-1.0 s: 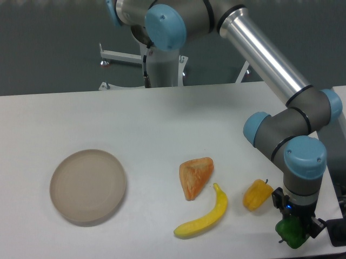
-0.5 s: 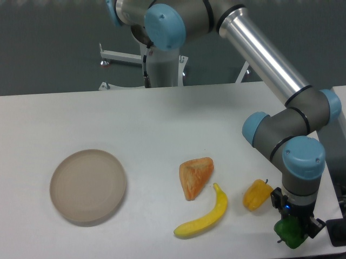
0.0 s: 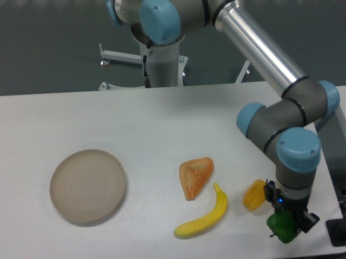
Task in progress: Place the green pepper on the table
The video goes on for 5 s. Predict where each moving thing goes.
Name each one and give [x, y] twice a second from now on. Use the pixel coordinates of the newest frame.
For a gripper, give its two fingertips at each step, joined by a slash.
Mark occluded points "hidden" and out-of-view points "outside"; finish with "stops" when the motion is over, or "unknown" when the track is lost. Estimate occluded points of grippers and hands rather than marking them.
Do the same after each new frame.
green pepper: [283, 227] [256, 201] [242, 160] [229, 135] [214, 128] [208, 131] [204, 131] stops
gripper: [296, 230]/[284, 219] [265, 202]/[254, 192] [250, 162]/[240, 152] [238, 138]/[230, 128] [220, 131]/[213, 122] [214, 133]/[206, 124] [210, 133]/[202, 125] stops

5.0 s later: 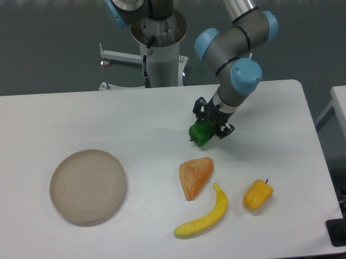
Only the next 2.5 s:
gripper: [208, 134]/[200, 126] [208, 134]/[199, 125] [210, 135]/[198, 124] [216, 137]/[199, 121] [235, 141]/[213, 122] [258, 143]/[235, 124]

